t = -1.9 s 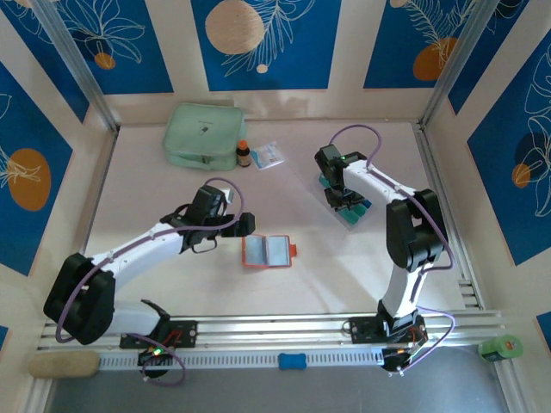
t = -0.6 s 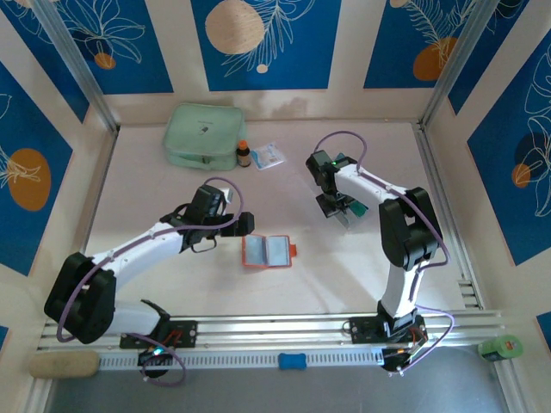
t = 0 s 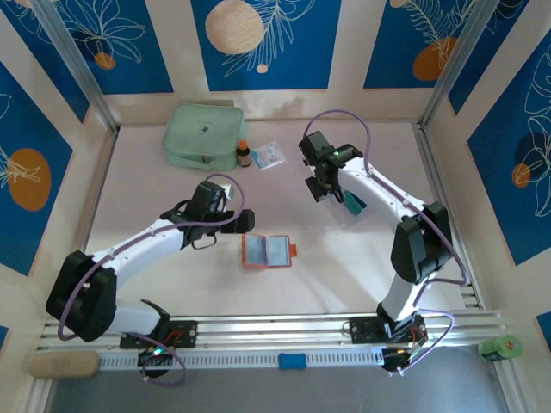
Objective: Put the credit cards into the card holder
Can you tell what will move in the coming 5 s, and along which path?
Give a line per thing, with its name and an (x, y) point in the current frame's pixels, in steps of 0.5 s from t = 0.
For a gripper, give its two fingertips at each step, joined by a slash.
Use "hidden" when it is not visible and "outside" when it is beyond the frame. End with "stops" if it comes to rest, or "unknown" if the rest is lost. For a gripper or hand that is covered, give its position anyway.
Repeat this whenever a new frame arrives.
green credit card: (326, 196) (300, 205) (285, 230) (279, 234) (273, 237) (271, 240) (271, 242) (271, 244) (270, 246) (268, 248) (267, 250)
robot's left gripper: (222, 219)/(249, 219) (219, 222)/(247, 224) (224, 230)/(252, 234) (224, 234)/(252, 241) (215, 241)/(244, 248) stops
robot's right gripper: (328, 189)/(328, 189) (302, 203)/(302, 203) (290, 229)/(290, 229) (282, 232)/(283, 232) (280, 234)/(280, 234) (277, 237)/(277, 237) (276, 241)/(276, 241) (280, 240)/(280, 241) (278, 242)/(278, 242) (274, 244)/(274, 244) (275, 248)/(275, 248)

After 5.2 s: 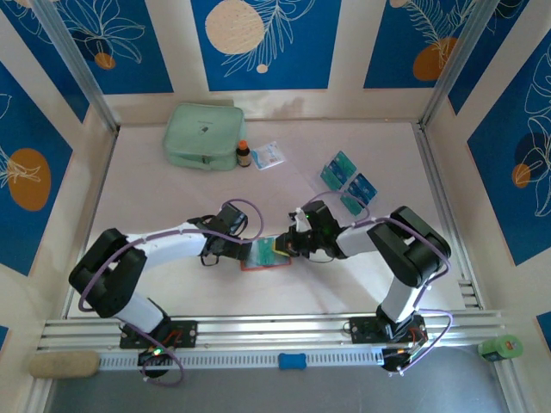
green credit card: (266, 251) (261, 252) (259, 252) (258, 252) (255, 253) (252, 254) (254, 254) (252, 254) stops
robot's left gripper: (214, 242)/(243, 250) (214, 242)/(243, 249) (214, 242)/(243, 248) (208, 249)/(238, 251) (207, 251)/(237, 253) (207, 251)/(237, 253) (207, 251)/(237, 253) (207, 251)/(236, 253) (209, 238)/(239, 239) stops
robot's right gripper: (273, 248)/(273, 248) (267, 247)/(270, 249) (270, 242)/(275, 244) (268, 246)/(269, 246) (263, 250)/(263, 250) (258, 251)/(258, 251) (265, 247)/(265, 247) (258, 252)/(259, 252) (260, 244)/(261, 244) (282, 243)/(295, 243) (294, 245)/(295, 245)

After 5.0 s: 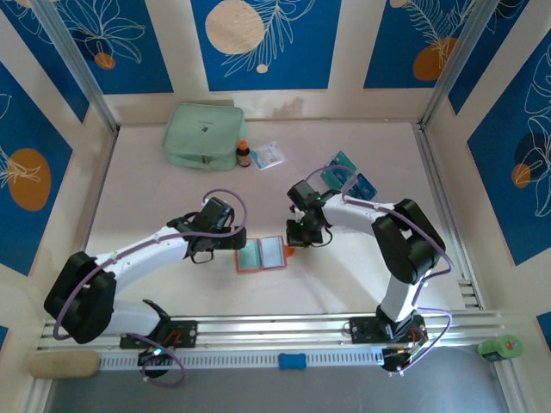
red card holder: (262, 254) (267, 245) (272, 237) stops
green credit card: (249, 255) (255, 244) (260, 236) stops
robot's left gripper: (208, 237)/(238, 236) (210, 237)/(240, 238) (209, 237)/(238, 239) (211, 235)/(240, 238) (212, 235)/(241, 238) (212, 236)/(241, 239) (211, 235)/(240, 237) (210, 230)/(239, 231) (207, 233)/(237, 234) (214, 226)/(243, 227) (236, 227)/(264, 231)
robot's right gripper: (294, 245)/(294, 245) (300, 234)/(308, 236) (291, 226)/(292, 226) (270, 235)/(271, 235) (269, 237)/(269, 237) (265, 240)/(266, 240) (265, 240)/(266, 240) (268, 232)/(269, 232) (269, 234)/(269, 234) (285, 225)/(286, 225) (288, 222)/(288, 222)

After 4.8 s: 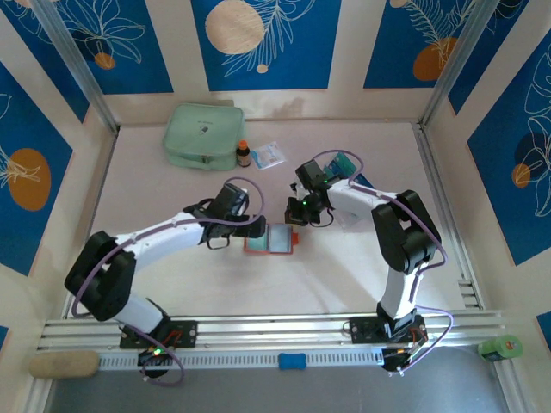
robot's left gripper: (231, 224)/(259, 226) (239, 230)/(267, 235) (239, 231)/(268, 236) (240, 234)/(267, 238) (241, 233)/(268, 237) (241, 234)/(266, 238) (241, 234)/(265, 238) (242, 233)/(269, 237) (241, 234)/(268, 239) (239, 236)/(265, 241) (240, 237)/(260, 240)
robot's right gripper: (288, 223)/(289, 223) (287, 226)/(288, 226) (282, 228)/(282, 228) (281, 229)/(281, 229) (281, 229)/(281, 229) (281, 229)/(282, 229) (278, 230)/(282, 231) (280, 228)/(280, 228) (280, 233)/(280, 233) (274, 233)/(274, 233) (275, 232)/(280, 233)

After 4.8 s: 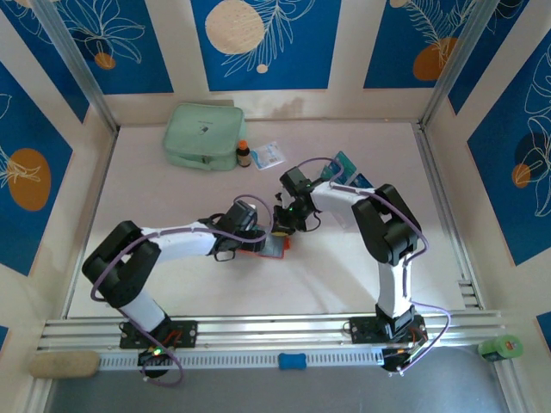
robot's left gripper: (240, 237)/(260, 240) (240, 237)/(260, 240) (240, 237)/(260, 240) (235, 226)/(262, 231) (221, 227)/(249, 230) (216, 230)/(245, 233) (217, 238)/(246, 240) (212, 236)/(241, 238) stops
robot's right gripper: (274, 233)/(276, 233) (274, 231)/(280, 233) (270, 234)/(276, 236) (260, 228)/(269, 232) (240, 222)/(252, 227) (238, 225)/(249, 231) (242, 215)/(253, 220) (279, 194)/(291, 199) (332, 186)/(346, 187) (346, 194)/(355, 193) (349, 195)/(358, 193)

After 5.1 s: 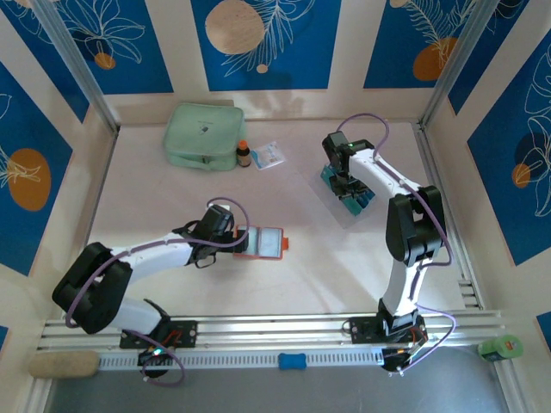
green credit card: (351, 203) (351, 203) (348, 204) (344, 197) (328, 192) (300, 208) (268, 229) (264, 231) (264, 231) (262, 234) (261, 238)
robot's left gripper: (212, 236)/(241, 238) (212, 236)/(241, 238) (212, 236)/(241, 238) (213, 237)/(241, 238) (216, 230)/(244, 231) (219, 225)/(248, 228) (215, 233)/(243, 237) (210, 241)/(239, 243) stops
robot's right gripper: (349, 195)/(358, 193) (350, 200)/(356, 198) (350, 200)/(354, 198) (349, 200)/(349, 200) (338, 189)/(338, 189) (297, 200)/(297, 200) (273, 227)/(273, 227) (270, 225)/(270, 225) (270, 228)/(270, 228) (269, 231)/(269, 231) (268, 233)/(268, 233)

